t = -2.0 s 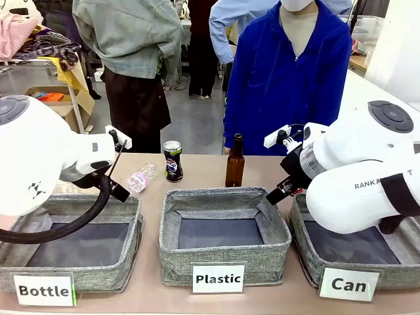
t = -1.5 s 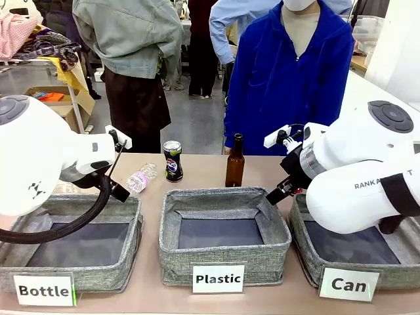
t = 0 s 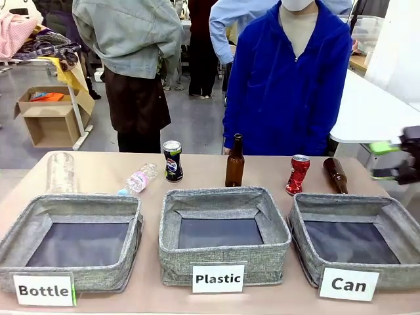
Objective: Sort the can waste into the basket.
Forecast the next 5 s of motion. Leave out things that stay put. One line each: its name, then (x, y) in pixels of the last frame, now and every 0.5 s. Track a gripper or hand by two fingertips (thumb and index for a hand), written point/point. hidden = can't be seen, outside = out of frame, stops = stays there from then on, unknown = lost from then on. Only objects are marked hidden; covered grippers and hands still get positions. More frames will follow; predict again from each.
small plastic bottle with pink label: (138, 180) (138, 180) (138, 180) (138, 180) (138, 179) (137, 179) (137, 160) (163, 109) (195, 141) (213, 207) (220, 225)
hand on the left: (229, 155)/(225, 158) (230, 154)/(226, 158) (231, 154)/(227, 158) (221, 156)/(215, 159) (193, 163)/(181, 163) (165, 169)/(148, 167) (151, 158)/(132, 154) (177, 118)/(159, 110) (208, 140)/(189, 137) (215, 172)/(202, 178) (206, 149)/(205, 158)
robot's right gripper: (368, 175)/(368, 149) (412, 192)/(415, 159) (405, 192)/(408, 160) (393, 178)/(380, 158) (352, 148)/(339, 154) (348, 146)/(335, 157) (341, 158)/(330, 171) (324, 166)/(316, 179) (310, 170)/(301, 181) (300, 167)/(290, 177) (289, 171)/(287, 173)

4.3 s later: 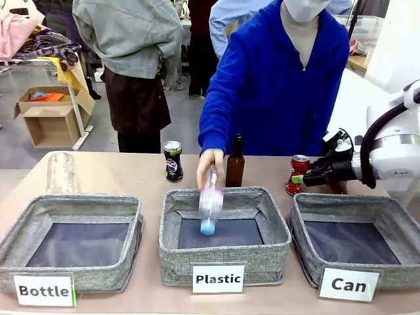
small plastic bottle with pink label: (211, 199) (216, 220) (227, 225) (238, 227) (250, 228) stops
dented red can: (297, 175) (297, 175) (315, 178) (336, 181) (358, 184) (379, 200) (392, 219) (374, 237) (356, 255) stops
brown glass bottle: (337, 177) (337, 177) (337, 177) (337, 177) (337, 177) (337, 177) (334, 175) (322, 163) (310, 152) (261, 128) (196, 108)
hand on the left: (220, 183)/(200, 188) (208, 154)/(204, 163) (207, 150)/(205, 159) (209, 153)/(206, 159) (211, 156)/(206, 159) (215, 156)/(210, 159) (222, 155)/(217, 159) (237, 150)/(234, 154) (252, 145)/(251, 150) (249, 120)/(242, 134) (209, 101)/(210, 115)
hand on the right: outside outside outside outside outside outside (286, 136)/(287, 141) (297, 137)/(302, 149) (308, 138)/(316, 156) (272, 114)/(266, 126) (249, 116)/(238, 125)
robot's right gripper: (303, 169)/(293, 179) (293, 169)/(287, 175) (291, 170)/(287, 174) (301, 155)/(298, 157) (335, 170)/(335, 174) (389, 229)/(396, 236) (379, 211)/(401, 236) (379, 215)/(399, 238) (371, 195)/(380, 209) (346, 161)/(342, 145) (343, 157)/(339, 136)

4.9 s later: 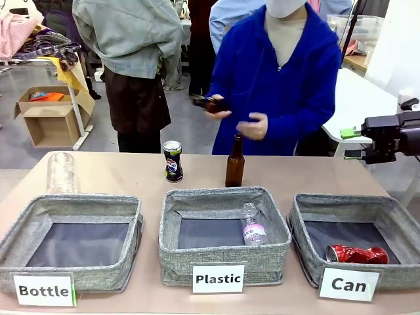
brown glass bottle: (210, 104) (138, 123) (104, 211) (106, 223) (108, 235) (110, 242) stops
hand on the left: (222, 98)/(230, 113) (155, 116)/(132, 123) (125, 199)/(89, 209) (154, 181)/(130, 190) (183, 164)/(170, 170) (202, 153)/(196, 158) (205, 155)/(199, 159) (207, 155)/(201, 157) (207, 154)/(201, 155) (171, 161)/(155, 158) (125, 169)/(96, 162)
robot's left gripper: outside outside outside outside outside (54, 154)/(69, 161) (108, 162)/(105, 144) (113, 170)/(108, 149) (121, 164)/(117, 144) (142, 149)/(139, 131) (141, 155)/(140, 137)

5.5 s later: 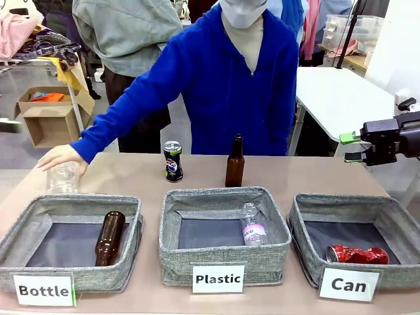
large clear plastic bottle: (62, 177) (75, 166) (136, 113) (202, 130) (215, 213) (213, 221) (211, 227) stops
hand on the left: (79, 178)/(37, 166) (90, 172)/(56, 164) (148, 118)/(113, 109) (214, 136)/(194, 129) (221, 219)/(204, 222) (222, 174)/(210, 174) (221, 138)/(215, 138) (217, 145)/(211, 146) (213, 152)/(208, 154) (212, 155)/(207, 158) (217, 154)/(213, 158)
robot's left gripper: outside/(14, 127) outside outside (76, 136)/(86, 123) (118, 146)/(123, 133) (76, 142)/(81, 130) (110, 150)/(113, 135) (145, 166)/(147, 148) (148, 168)/(149, 152) (156, 168)/(158, 155) (167, 166)/(167, 156)

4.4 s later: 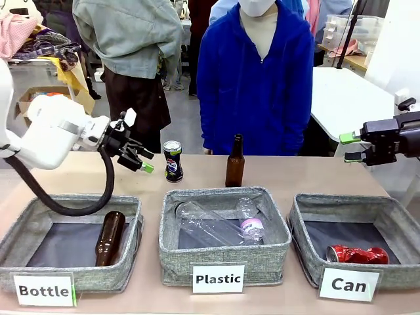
black Pepsi can: (173, 161) (173, 161) (173, 161) (173, 161) (173, 161) (152, 153) (130, 143) (108, 133) (85, 123) hidden hidden
brown glass bottle: (235, 163) (235, 163) (235, 163) (250, 157) (266, 151) (269, 135) (233, 147) (186, 166) (140, 185) (104, 216) (83, 234)
hand on the left: (211, 156)/(206, 158) (216, 155)/(212, 158) (222, 153)/(219, 156) (222, 152)/(219, 156) (222, 152)/(219, 156) (248, 133)/(246, 143) (227, 142)/(218, 151) (193, 159)/(176, 163) (160, 175)/(135, 175) (126, 192)/(106, 195) (106, 201)/(89, 207)
hand on the right: outside (257, 138)/(255, 143) (250, 163)/(254, 175) (254, 149)/(262, 164) (259, 135)/(271, 152) (266, 124)/(268, 142) outside outside outside outside outside
robot's left gripper: (154, 170)/(155, 156) (165, 166)/(165, 155) (174, 168)/(172, 157) (179, 167)/(177, 155) (182, 164)/(182, 155) (174, 156)/(175, 154) (137, 140)/(138, 140) (131, 149)/(131, 149) (104, 136)/(104, 136) outside outside

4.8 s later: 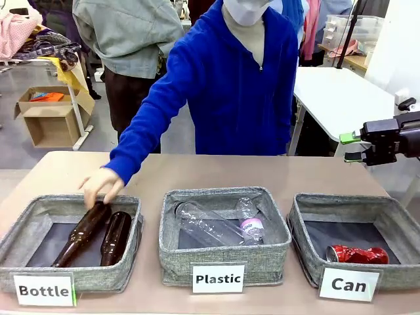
black Pepsi can: hidden hidden (188, 147) (234, 159) (312, 179) (361, 192) (365, 208) (363, 230) (350, 233) stops
hand on the left: (106, 201)/(89, 207) outside outside outside outside outside outside outside (222, 156)/(219, 158) stops
robot's left gripper: outside (27, 156)/(27, 155) (165, 162)/(165, 161) (308, 177)/(308, 177) (385, 205)/(385, 204) (380, 213)/(378, 195) (378, 213)/(375, 188) (375, 201)/(372, 175) (315, 179)/(315, 162) (204, 150)/(205, 150) (112, 101)/(114, 117)
robot's right gripper: (344, 158)/(340, 139) (344, 158)/(340, 139) (355, 154)/(351, 135) outside outside outside outside outside outside (352, 131)/(344, 114) (301, 146)/(297, 125)

